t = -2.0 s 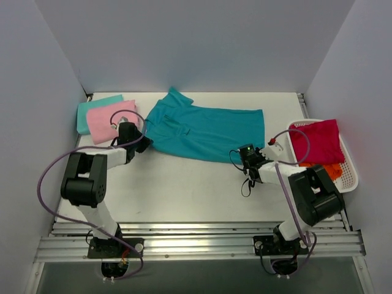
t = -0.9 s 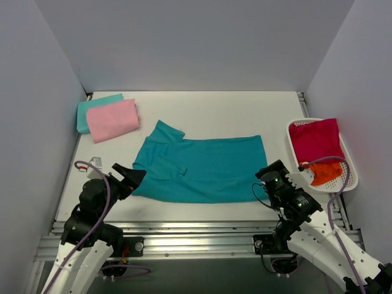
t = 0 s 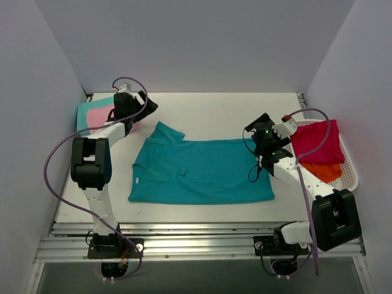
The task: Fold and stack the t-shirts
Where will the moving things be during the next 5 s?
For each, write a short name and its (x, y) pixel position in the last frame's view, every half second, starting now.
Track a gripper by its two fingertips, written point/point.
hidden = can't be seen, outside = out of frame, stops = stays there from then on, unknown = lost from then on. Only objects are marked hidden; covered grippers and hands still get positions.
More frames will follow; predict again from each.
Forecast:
teal t-shirt: (199, 168) (199, 168) (199, 168) (199, 168) (199, 168) (199, 167) (199, 167) (201, 167) (203, 170) (204, 176) (204, 177)
robot's left gripper: (144, 112)/(157, 104) (155, 122)/(166, 115) (161, 123)/(166, 120) (162, 121)/(162, 121) (162, 120)/(162, 120) (162, 120)/(162, 120) (161, 120)/(161, 120) (156, 117)/(156, 117) (153, 134)/(153, 134) (139, 170)/(155, 165) (133, 174)/(149, 166)
robot's right gripper: (254, 123)/(268, 139) (256, 122)/(269, 137) (254, 124)/(268, 139) (252, 124)/(265, 137) (251, 128)/(262, 139) (256, 137)/(256, 137) (257, 134)/(257, 134) (261, 127)/(261, 127) (262, 140)/(262, 140) (265, 157)/(277, 174) (261, 153)/(273, 170)

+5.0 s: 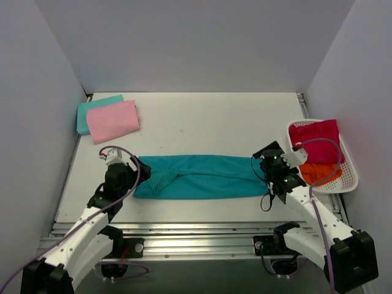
teal t-shirt: (204, 177) (204, 176) (207, 170) (207, 156) (199, 139) (197, 138) (197, 138) (200, 138) (200, 138) (184, 134) (177, 141)
robot's left gripper: (134, 175)/(150, 167) (138, 175)/(152, 165) (153, 155)/(153, 155) (165, 116)/(165, 116) (175, 100)/(185, 95) (123, 76)/(140, 66) (177, 164)/(192, 157) (208, 172)/(221, 165) (214, 174)/(215, 174) (182, 168)/(182, 168) (171, 175)/(171, 175)
robot's right gripper: (260, 152)/(273, 169) (258, 143)/(271, 159) (266, 135)/(279, 152) (266, 127)/(278, 144) (261, 124)/(272, 141) (257, 125)/(270, 141) (254, 132)/(268, 147) (251, 137)/(265, 151) (249, 139)/(264, 154) (218, 158)/(235, 167) (190, 173)/(206, 178)

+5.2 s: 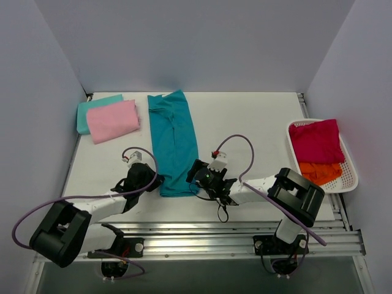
robot's left gripper: (163, 177)/(163, 177) (164, 177)/(164, 177) (167, 175)/(167, 175) (163, 180)/(163, 180) (157, 188)/(161, 185) (141, 193)/(154, 184) (155, 209)/(169, 201) (160, 204)/(174, 196) (158, 203)/(169, 196) (163, 200)/(164, 199) (159, 201)/(159, 201)
robot's right gripper: (189, 173)/(206, 178) (187, 177)/(201, 181) (193, 182)/(194, 182) (199, 185)/(199, 185) (189, 183)/(207, 188) (194, 189)/(213, 193) (197, 192)/(211, 194) (198, 192)/(208, 194) (198, 192)/(203, 193) (201, 191)/(201, 191) (210, 194)/(210, 194)

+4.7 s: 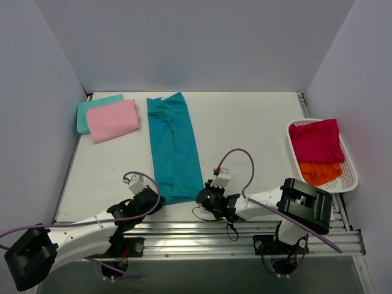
teal t-shirt: (175, 149) (178, 151) (176, 147) (175, 136) (175, 137) (173, 129) (164, 124) (164, 124) (164, 124) (164, 123) (167, 122)
robot's left gripper: (163, 199)/(163, 199) (158, 200)/(158, 200) (161, 186)/(161, 186) (154, 165)/(154, 165) (153, 153)/(153, 153) (153, 131)/(154, 131) (148, 125)/(158, 115) (135, 125)/(147, 114) (139, 158)/(151, 147) (142, 152)/(153, 140) (145, 148)/(153, 139)
robot's right gripper: (203, 192)/(203, 192) (211, 194)/(211, 194) (205, 182)/(205, 182) (209, 156)/(209, 156) (203, 143)/(203, 143) (197, 124)/(197, 124) (195, 115)/(210, 121) (199, 124)/(214, 131) (177, 142)/(192, 146) (174, 143)/(187, 147) (179, 147)/(180, 147)

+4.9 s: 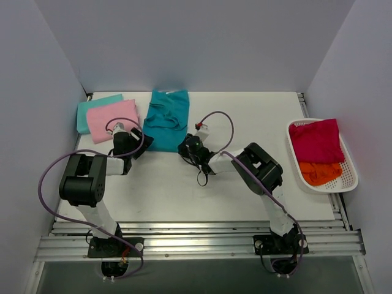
teal t-shirt: (166, 121) (172, 124) (175, 145) (176, 165) (178, 175) (179, 177) (181, 176) (179, 181) (180, 182) (174, 165) (168, 153)
robot's left gripper: (144, 148)/(153, 138) (152, 144)/(152, 144) (150, 138)/(150, 138) (150, 157)/(150, 157) (153, 180)/(153, 180) (156, 185)/(156, 185) (156, 181)/(156, 181) (151, 183)/(151, 183) (158, 179)/(158, 179) (152, 140)/(161, 132) (142, 125)/(154, 114)
robot's right gripper: (179, 147)/(180, 147) (189, 145)/(189, 145) (201, 137)/(201, 137) (201, 158)/(201, 158) (202, 183)/(202, 183) (202, 190)/(202, 190) (203, 187)/(203, 187) (198, 196)/(198, 196) (203, 181)/(203, 181) (194, 128)/(210, 134) (194, 118)/(212, 125)

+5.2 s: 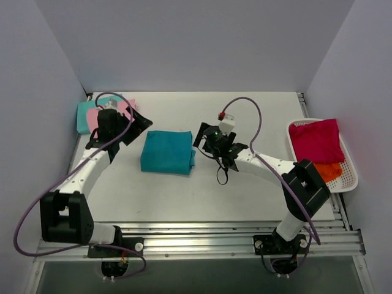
teal t-shirt: (168, 153) (168, 153) (168, 152) (175, 135) (162, 115) (136, 114) (119, 118) (109, 116) (104, 117) stops
folded pink t-shirt: (113, 121) (113, 121) (113, 121) (113, 121) (113, 121) (109, 123) (104, 125) (101, 127) stops
robot's left gripper: (140, 134)/(152, 123) (159, 180)/(167, 166) (160, 175)/(166, 159) (169, 148)/(169, 148) (160, 108)/(160, 108) (123, 102)/(123, 102) (98, 116)/(98, 116) (87, 112)/(87, 112) (81, 123)/(81, 123) (73, 135)/(83, 118) (74, 109)/(90, 93)
robot's right gripper: (198, 138)/(216, 144) (205, 151)/(223, 158) (210, 147)/(228, 154) (217, 144)/(235, 152) (218, 143)/(236, 151) (217, 145)/(234, 152) (213, 147)/(230, 154) (210, 154)/(226, 160) (206, 154)/(223, 160) (204, 154)/(221, 160) (191, 161)/(210, 161)

